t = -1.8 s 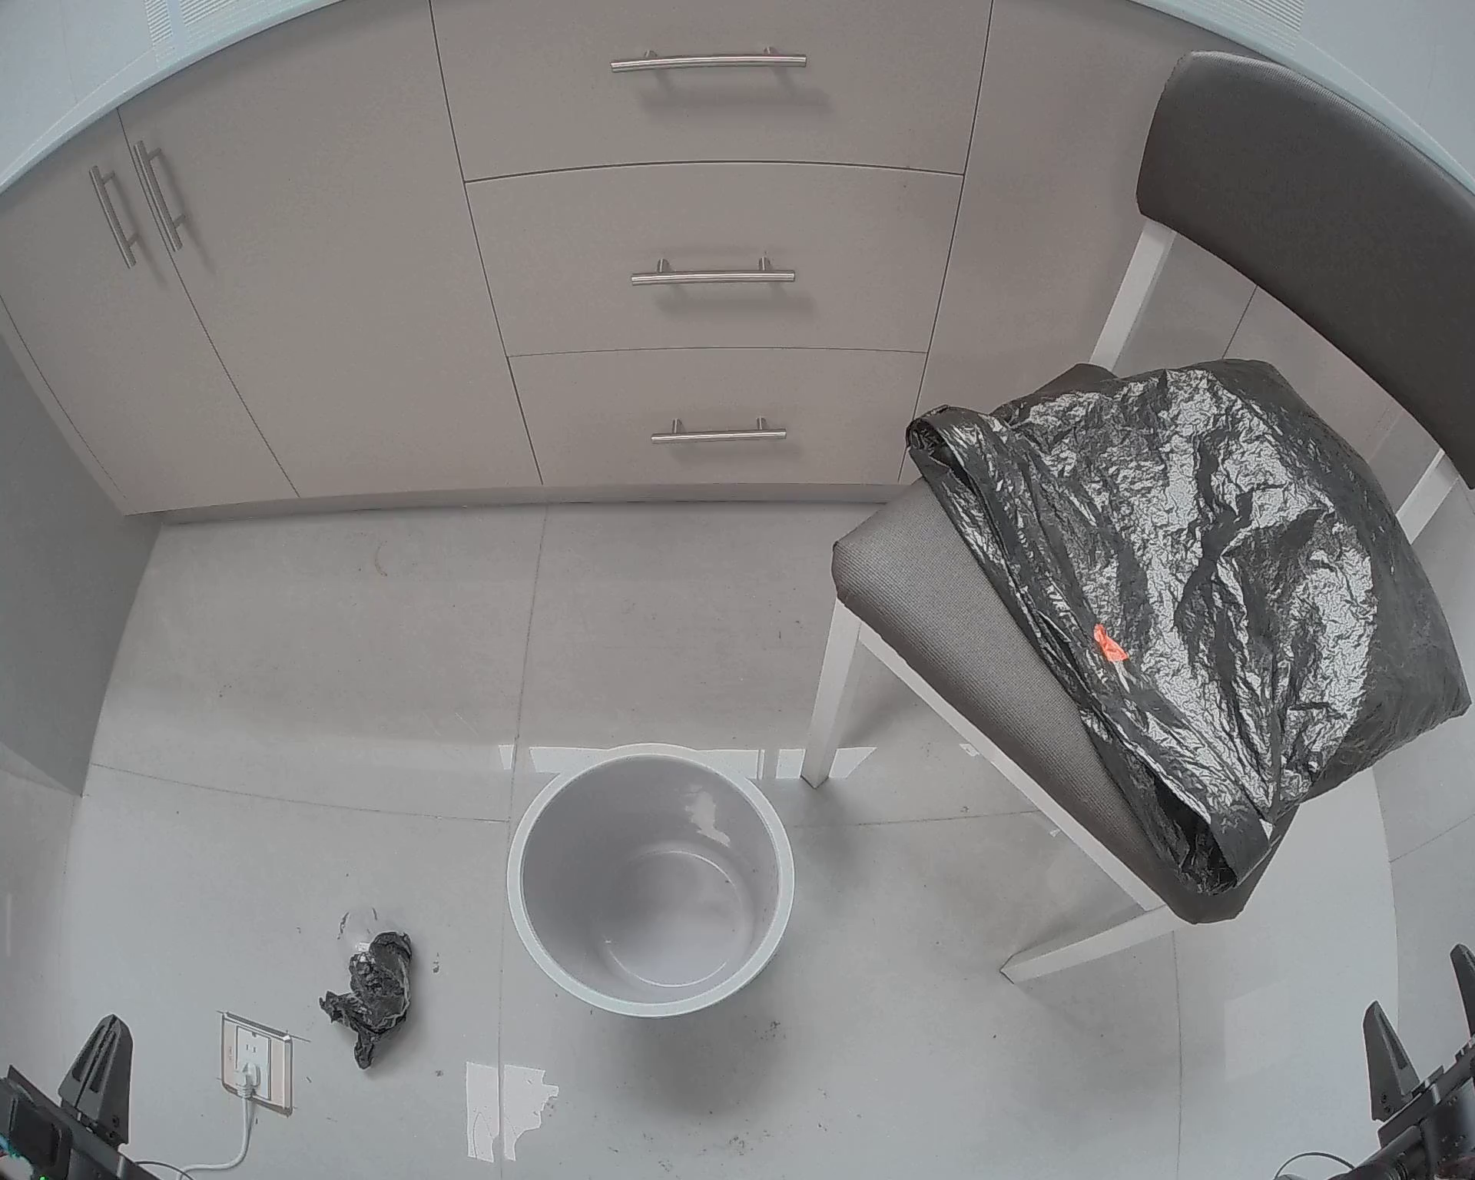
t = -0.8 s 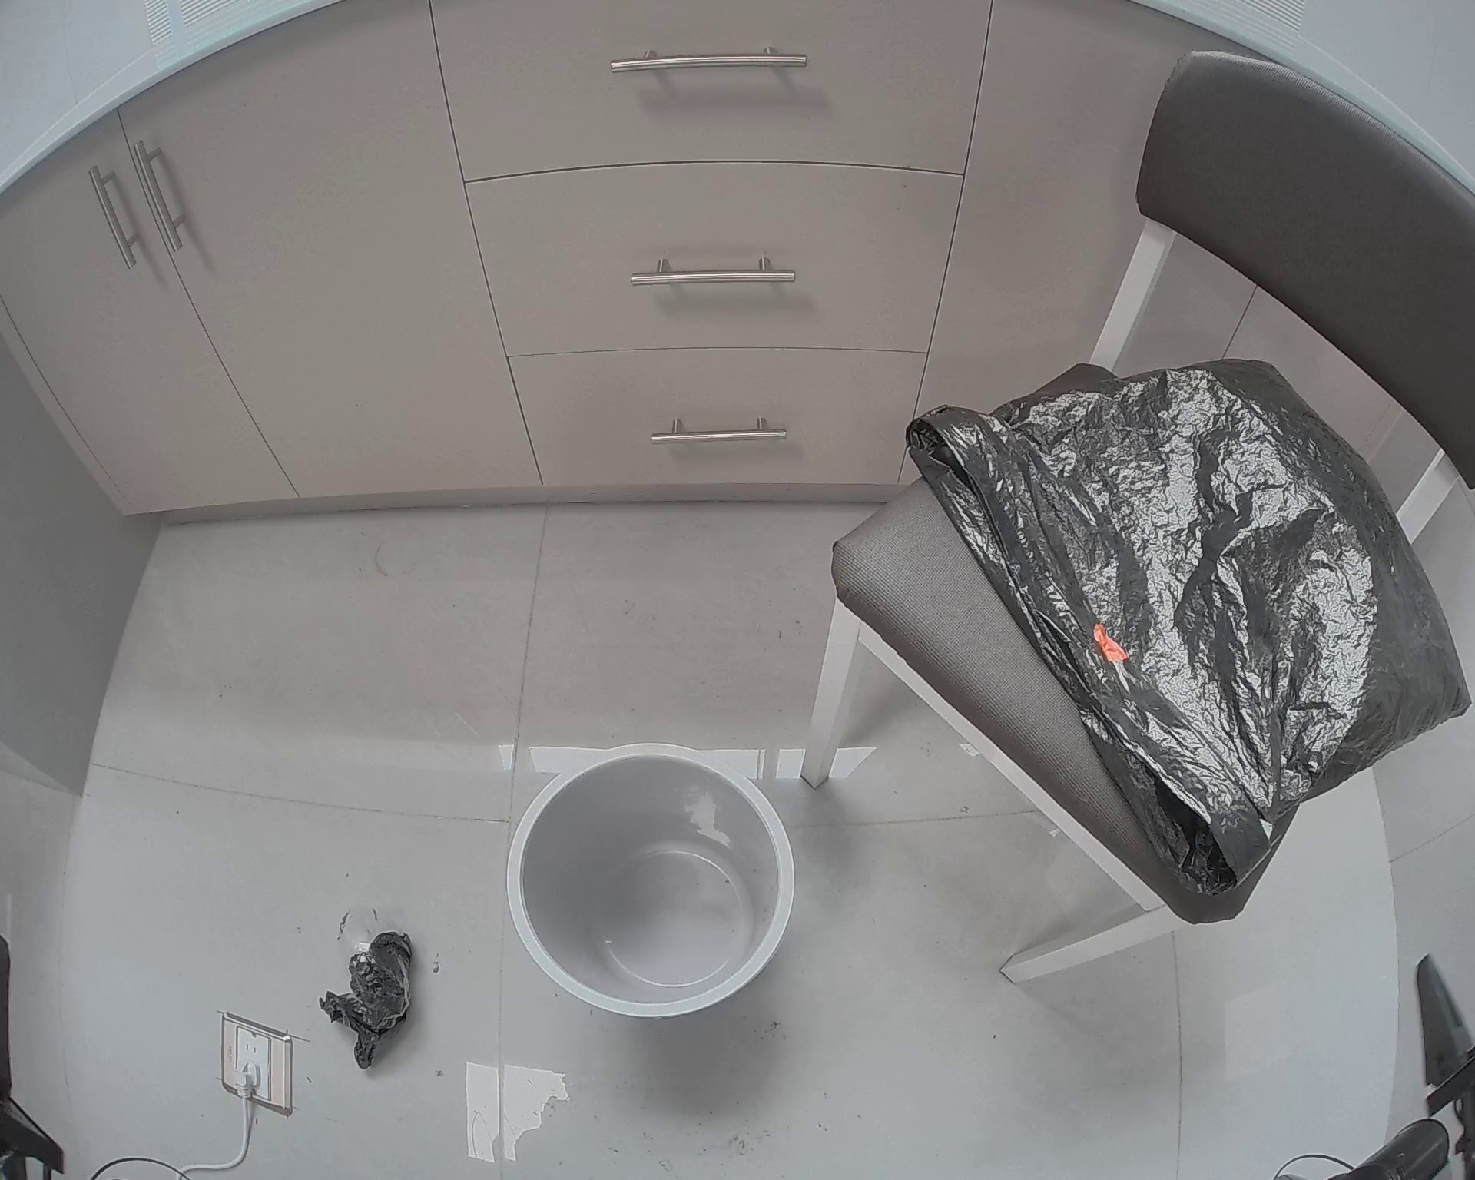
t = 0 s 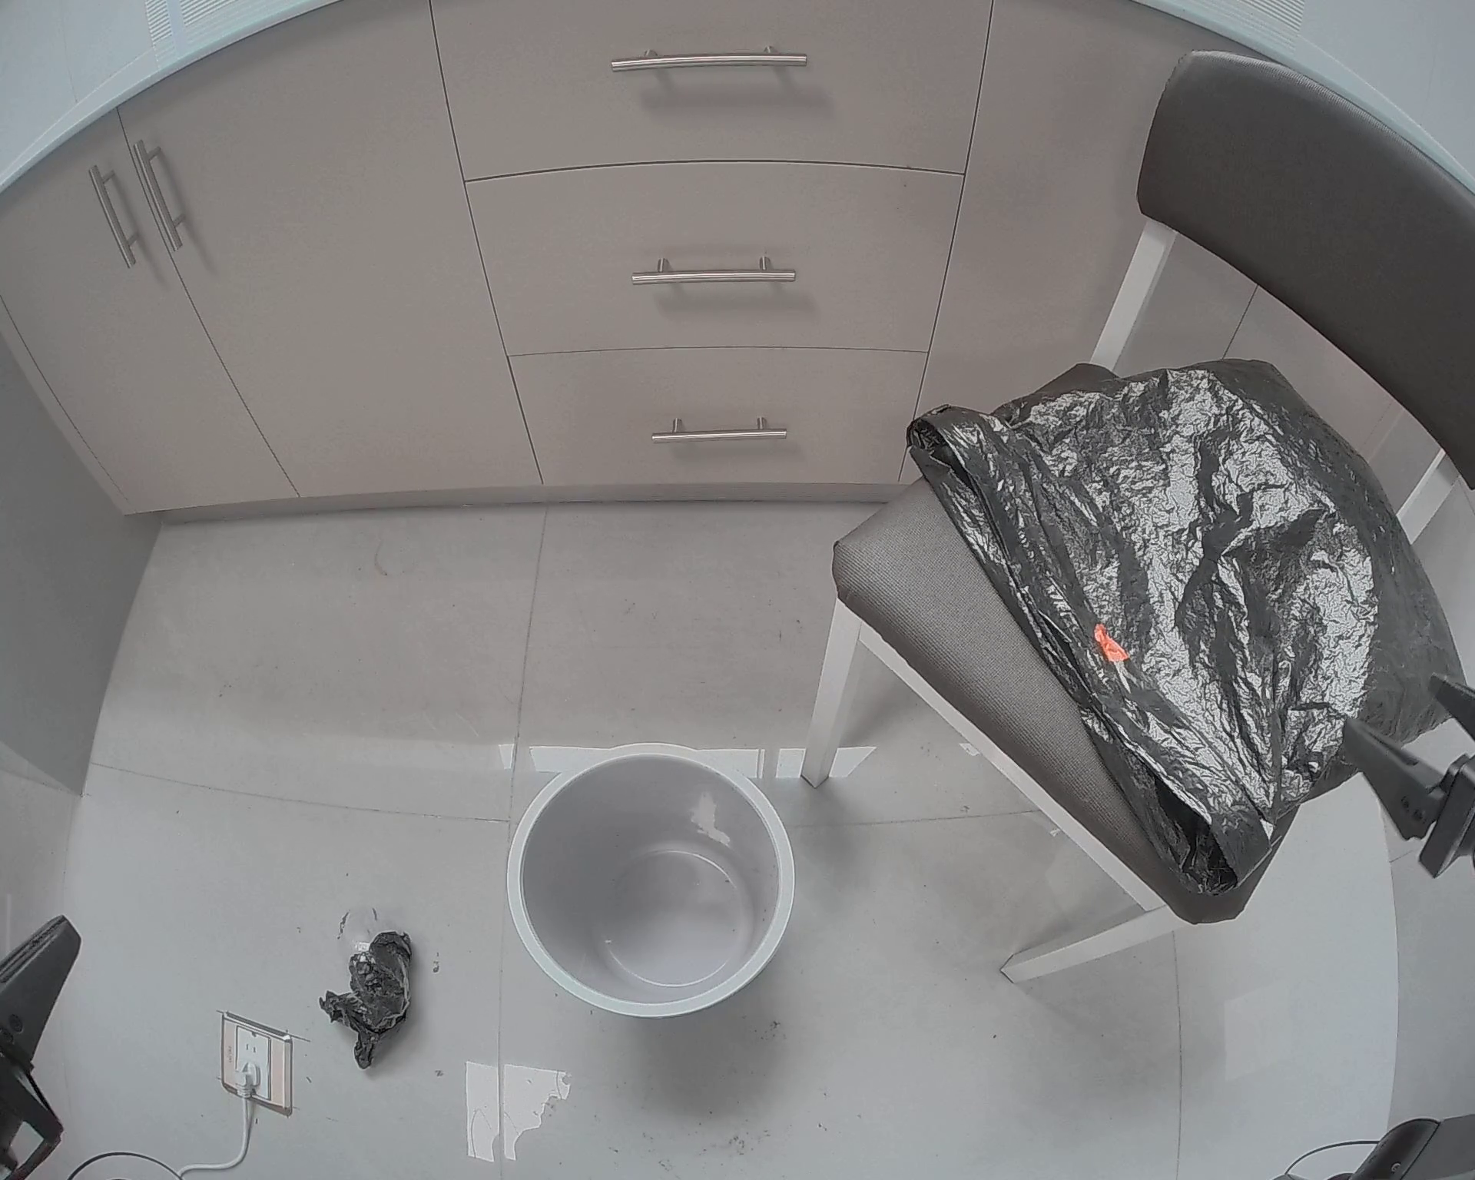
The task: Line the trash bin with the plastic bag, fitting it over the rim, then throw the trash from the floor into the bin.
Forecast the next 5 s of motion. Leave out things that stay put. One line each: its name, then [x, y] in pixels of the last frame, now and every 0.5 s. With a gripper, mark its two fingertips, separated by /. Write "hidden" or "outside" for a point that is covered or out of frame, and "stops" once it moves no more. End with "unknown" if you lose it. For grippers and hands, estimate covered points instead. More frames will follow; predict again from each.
black plastic bag: [1203, 588] [1203, 588] [1203, 588] [1203, 588] [1203, 588] [1203, 588] [1203, 588] [1203, 585] [1200, 571] [1186, 545] [1159, 523]
robot's left gripper: [72, 928]/[73, 929] [112, 903]/[113, 905] [126, 897]/[127, 898] [130, 898]/[132, 899] [129, 898]/[131, 899] [120, 882]/[121, 883] [125, 881]/[126, 882] [125, 874]/[126, 875] [122, 873]/[124, 873] [121, 860]/[122, 861] [142, 849]/[143, 850]
robot's right gripper: [1355, 711]/[1437, 672] [1270, 793]/[1380, 726] [1205, 842]/[1326, 756] [1197, 835]/[1322, 753] [1200, 821]/[1325, 744] [1197, 798]/[1325, 726] [1195, 787]/[1321, 720] [1188, 770]/[1308, 714] [1259, 746]/[1265, 744] [1254, 654]/[1259, 655] [1188, 651]/[1192, 652]

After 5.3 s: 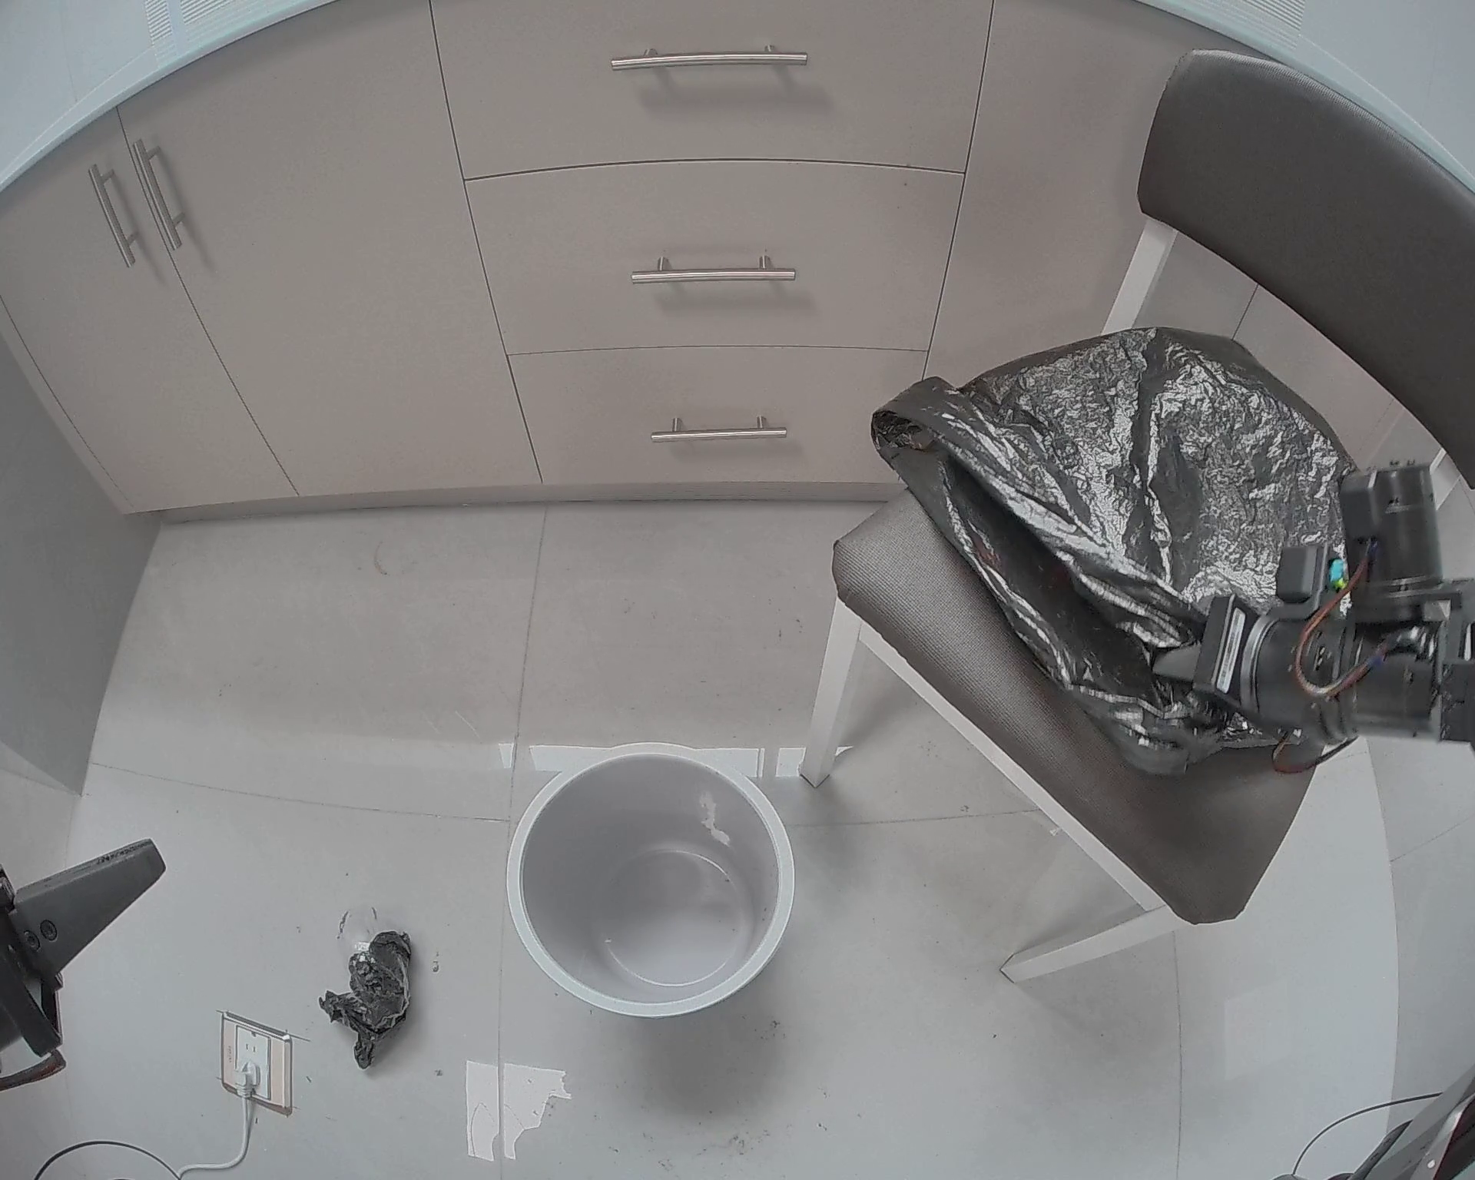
black plastic bag: [1145, 530] [1149, 548] [1153, 567] [1157, 585] [1159, 555] [1161, 525] [1160, 501] [1170, 490] [1175, 493] [1157, 505] [1102, 525]
robot's left gripper: [151, 854]/[152, 855] [190, 869]/[191, 871] [243, 778]/[244, 776] [334, 794]/[363, 767] [472, 816]/[561, 838] [622, 828]/[745, 891] [715, 782]/[865, 817] [738, 724]/[900, 738] [758, 703]/[925, 711] [850, 726]/[857, 726] [797, 704]/[804, 705]
robot's right gripper: [1160, 656]/[1164, 658] [1164, 526]/[1166, 531] [1238, 423]/[1237, 431] [1294, 326]/[1292, 335] [1332, 229]/[1328, 239] [1321, 124]/[1318, 136] [1320, 91]/[1316, 103] [1330, 70]/[1327, 82] [1333, 71]/[1329, 83] [1333, 73]/[1329, 84] [1308, 116]/[1304, 128]

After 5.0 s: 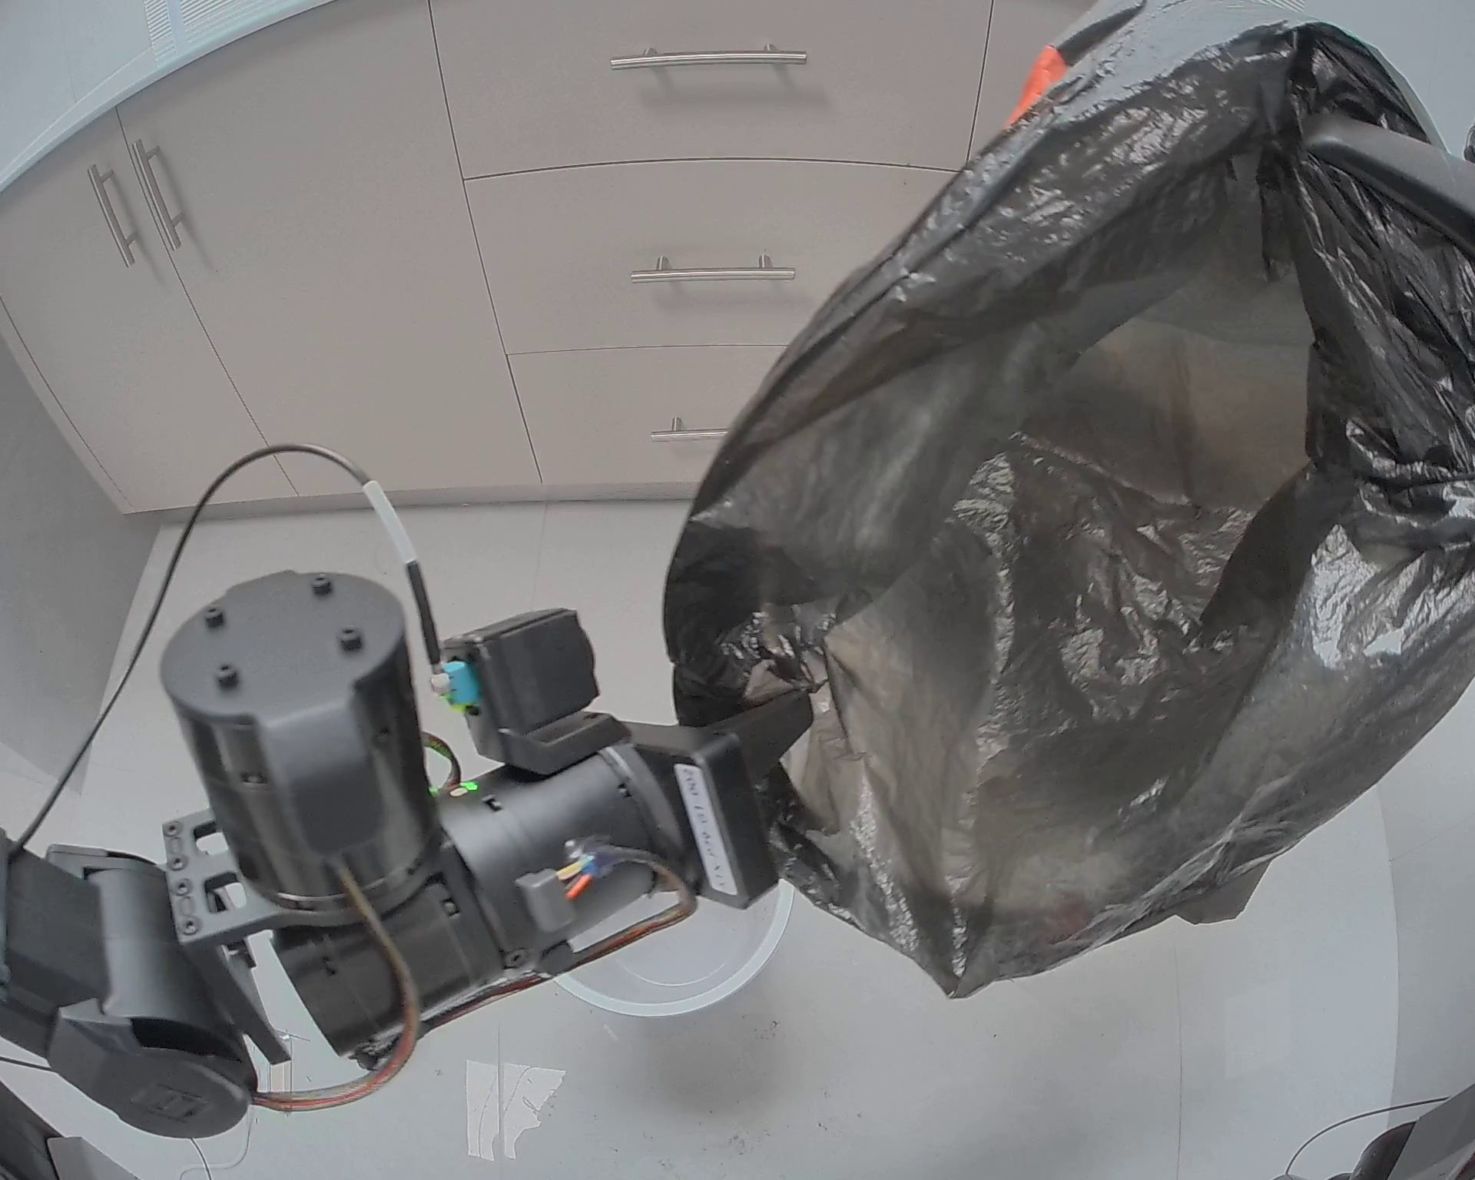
black plastic bag: [1102, 525] [933, 593] [787, 694] [756, 762] [758, 825] [761, 887] [719, 899] [677, 910] [638, 926] [599, 959] [569, 988]
robot's left gripper: [797, 704]/[804, 705] [609, 790]/[615, 792] [447, 835]/[447, 836] [522, 860]/[523, 858] [592, 928]/[595, 926] [651, 1026]/[655, 1025] [623, 1071]/[626, 1070] [582, 1009]/[586, 1008] [551, 996]/[554, 995] [524, 1041]/[528, 1041] [494, 1101]/[498, 1101]
robot's right gripper: [1308, 116]/[1304, 128] [1214, 223]/[1210, 235] [1063, 453]/[1061, 461] [938, 601]/[939, 607] [850, 699]/[853, 703] [810, 828]/[815, 830] [727, 917]/[733, 918] [645, 876]/[651, 877] [610, 870]/[616, 871] [556, 949]/[562, 949] [508, 1016]/[515, 1016]

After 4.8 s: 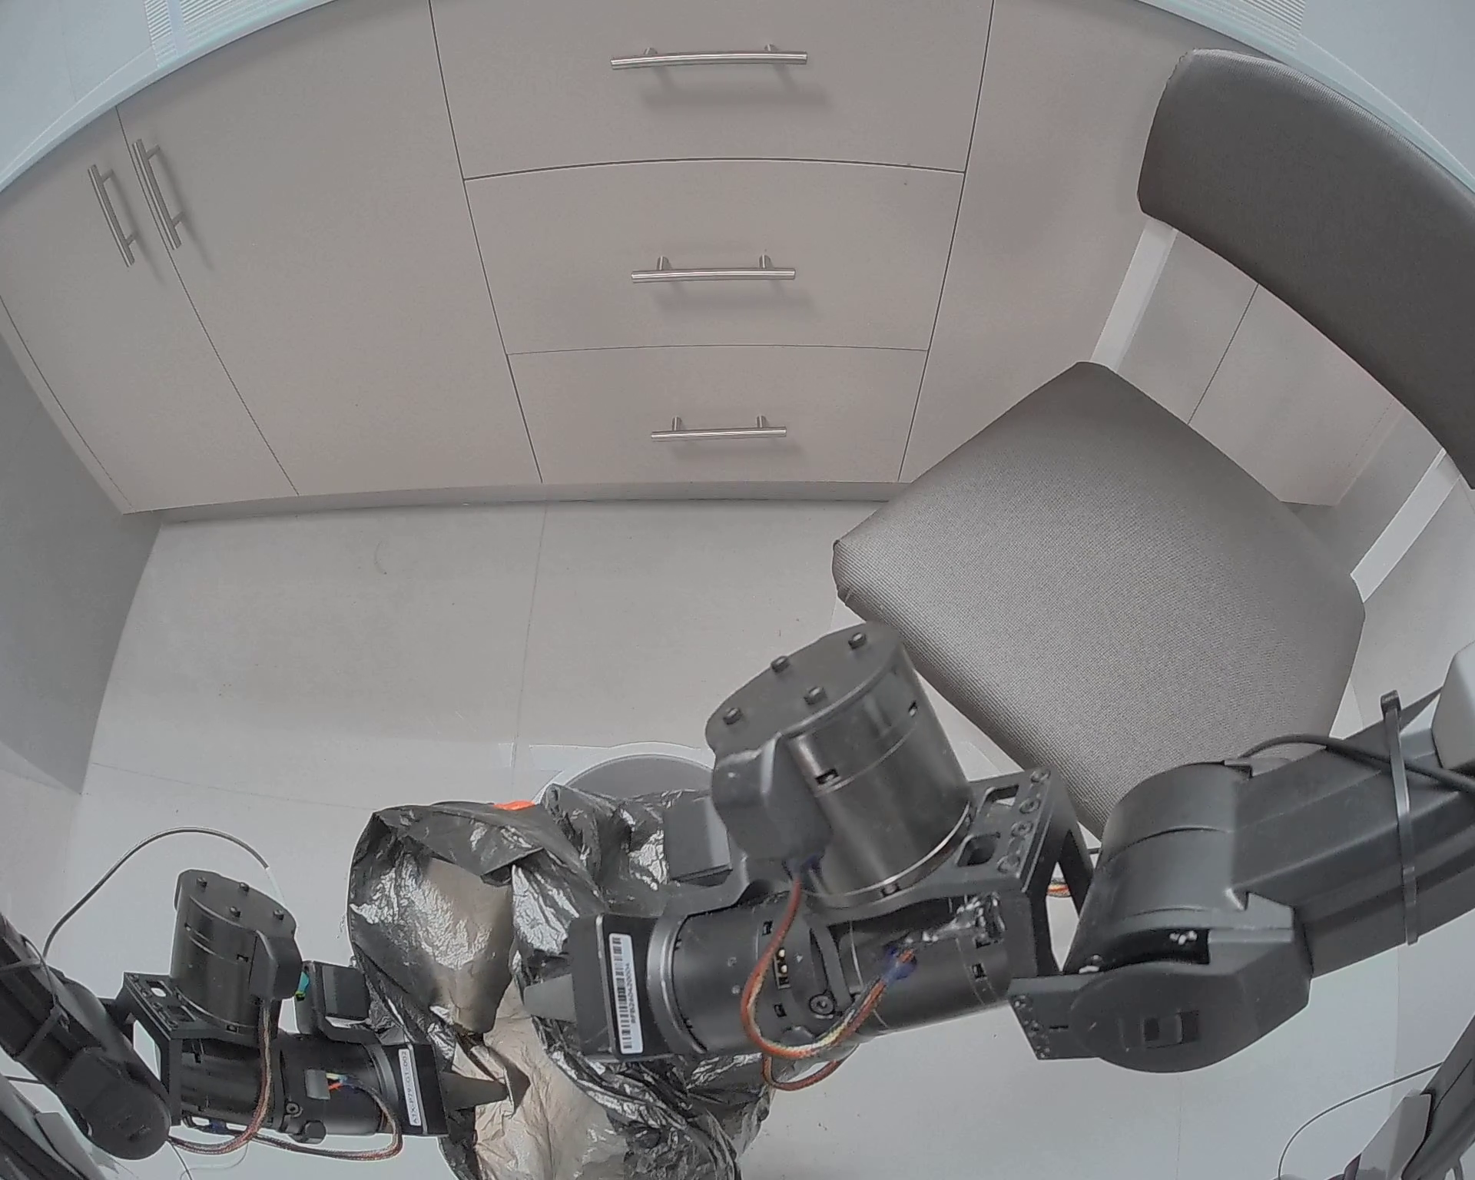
black plastic bag: [572, 986] [565, 991] [598, 933] [624, 891] [633, 872] [642, 855] [648, 845] [664, 846] [676, 847] stops
robot's left gripper: [500, 1090]/[504, 1089] [493, 1080]/[497, 1080] [515, 994]/[518, 993] [517, 946]/[520, 945] [492, 923]/[496, 922] [474, 890]/[478, 890] [476, 865]/[480, 865] [449, 869]/[511, 862] [412, 850]/[499, 837] [411, 827]/[506, 823] [482, 914]/[586, 962]
robot's right gripper: [523, 993]/[530, 994] [518, 996]/[525, 996] [559, 859]/[566, 860] [582, 816]/[588, 817] [622, 803]/[628, 804] [639, 778]/[645, 779] [644, 776]/[650, 776] [640, 779]/[646, 779] [644, 764]/[650, 764] stops

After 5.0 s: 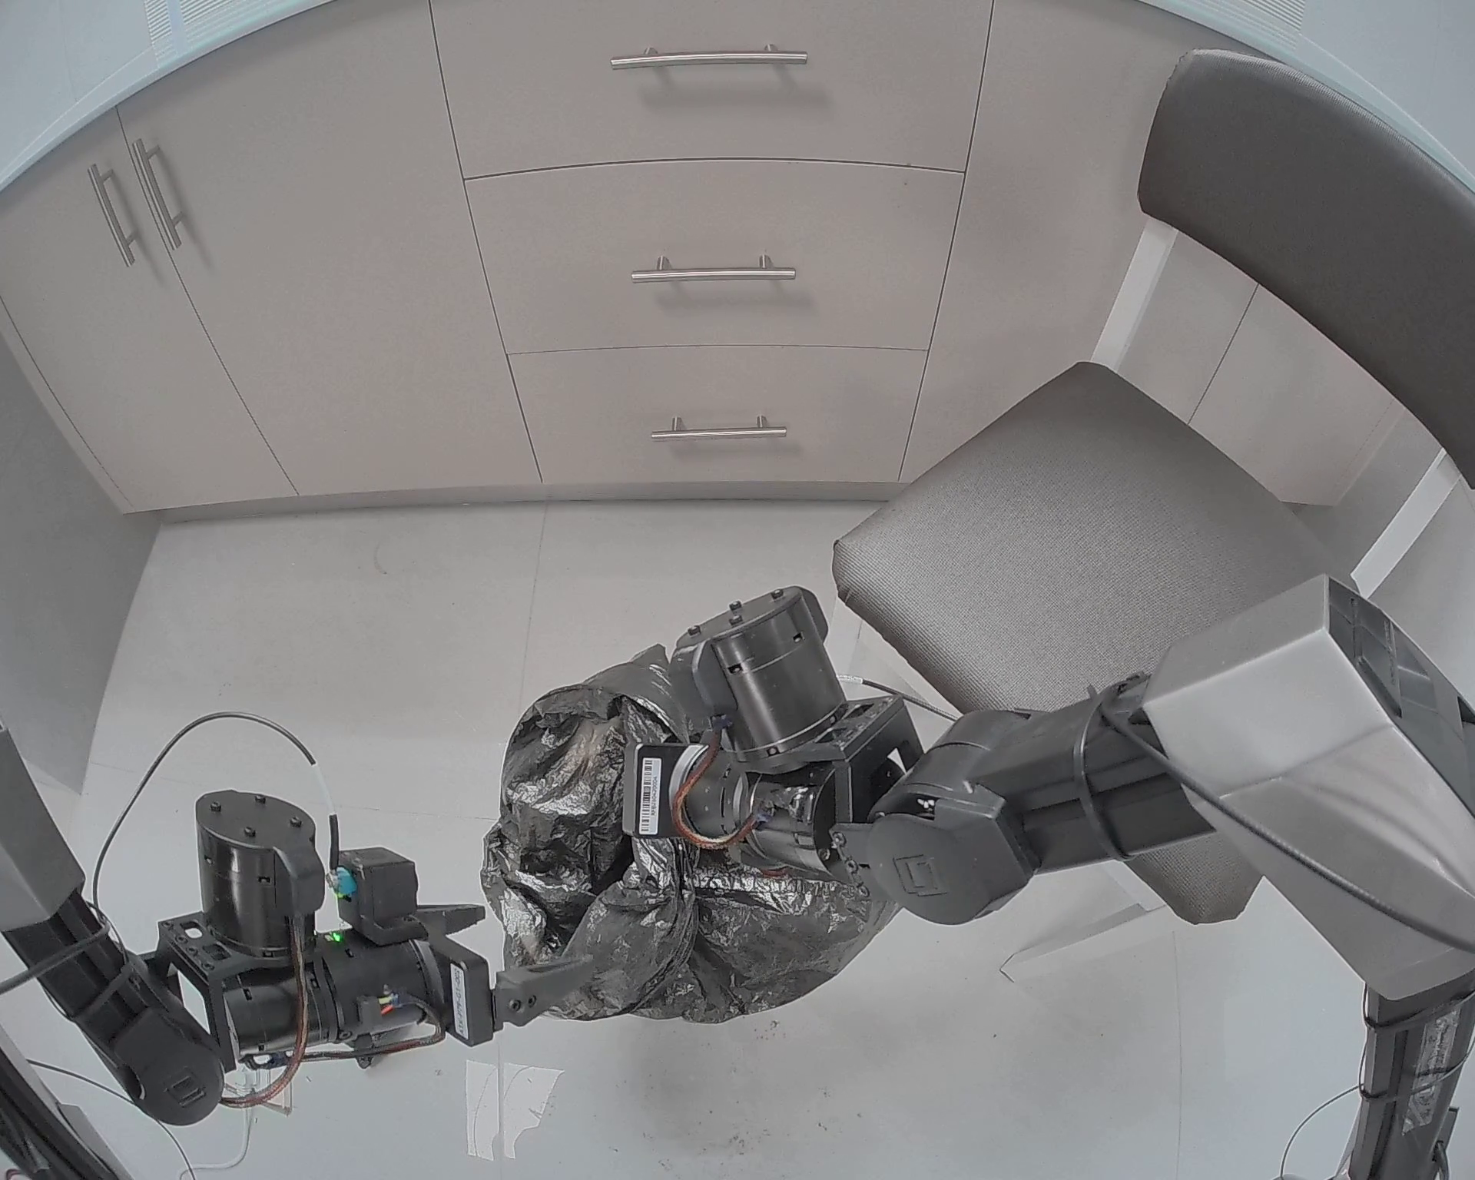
robot's left gripper: [482, 914]/[586, 962] [539, 868]/[654, 922] [578, 840]/[705, 885] [605, 852]/[729, 896] [660, 871]/[668, 874] [656, 859]/[664, 861] [610, 838]/[617, 839] [587, 811]/[594, 812] [584, 803]/[590, 803] stops
robot's right gripper: [649, 765]/[655, 765] [649, 755]/[655, 755] [649, 753]/[655, 753] [649, 746]/[655, 746] [659, 744]/[665, 744] [593, 738]/[731, 737] [683, 751]/[821, 751] [769, 760]/[899, 746] [807, 837]/[932, 808] [828, 895]/[950, 849] [894, 904]/[1011, 831]

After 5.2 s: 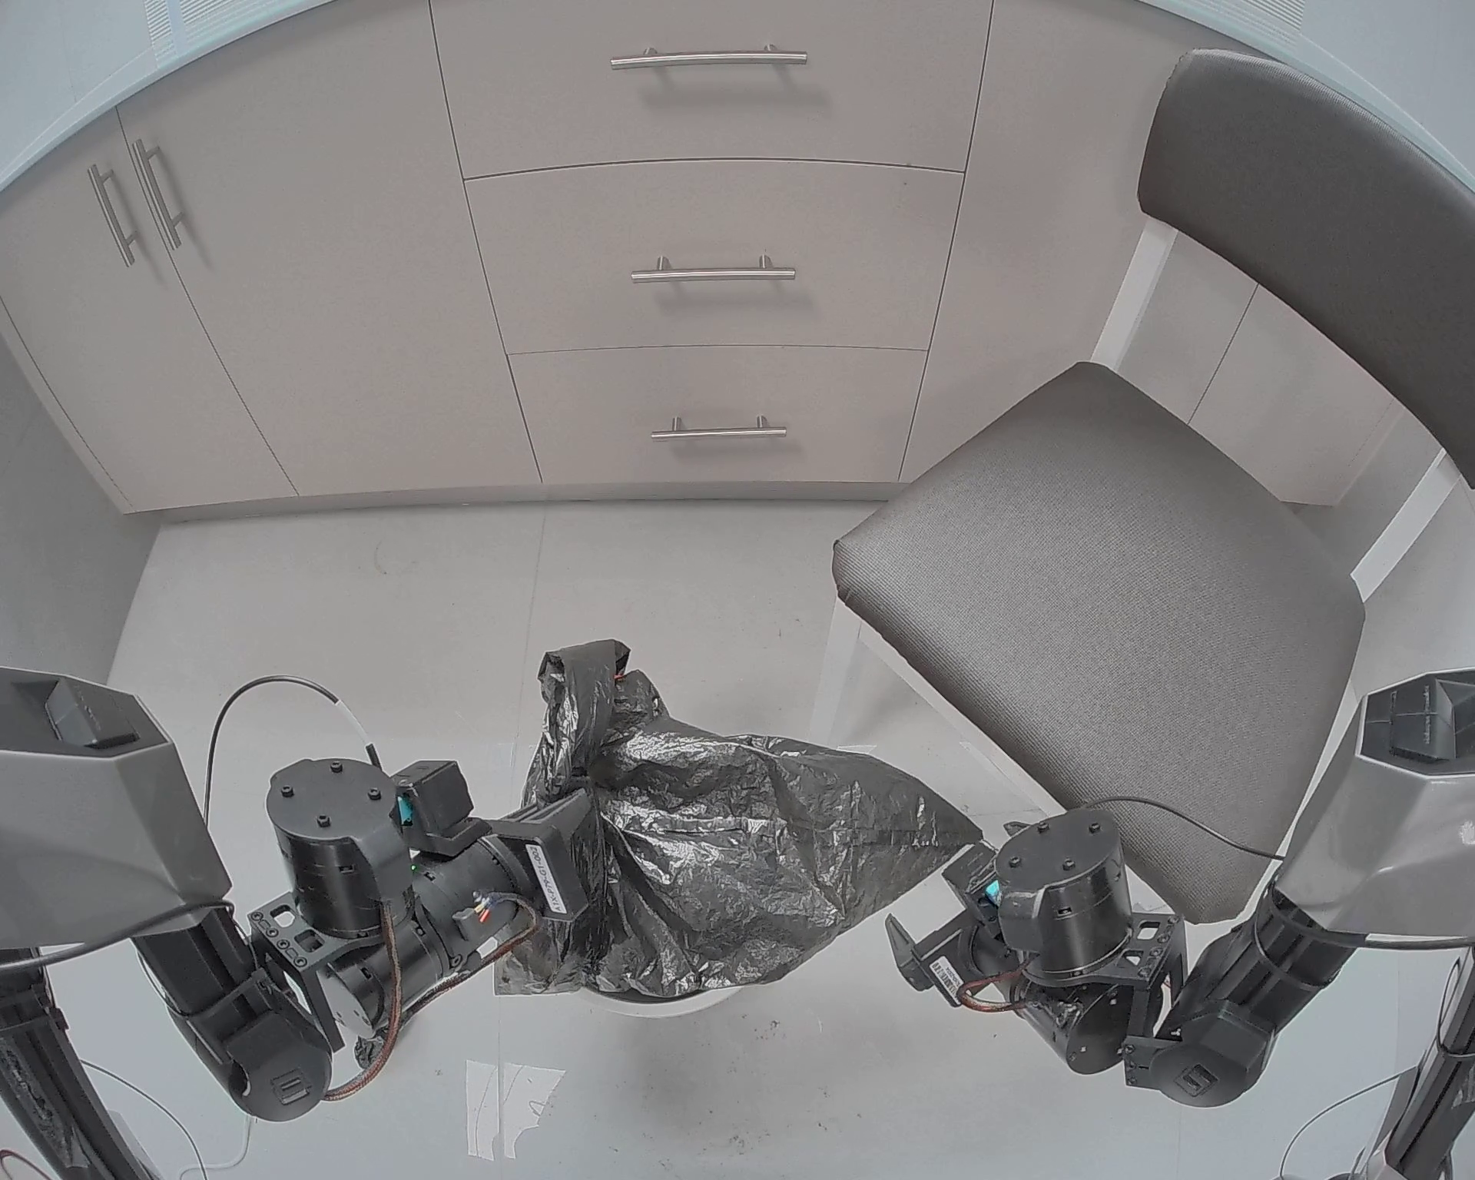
black plastic bag: [705, 839] [703, 839] [692, 835] [678, 832] [663, 831] [638, 830] stops
robot's right gripper: [896, 906]/[1007, 821] [864, 898]/[969, 809] [799, 863]/[904, 771] [823, 821]/[835, 810] [772, 834]/[777, 830] [689, 852]/[694, 848] [672, 883]/[693, 867] [650, 937]/[756, 859] [693, 938]/[810, 853] [698, 853]/[704, 849] [707, 860]/[712, 856]

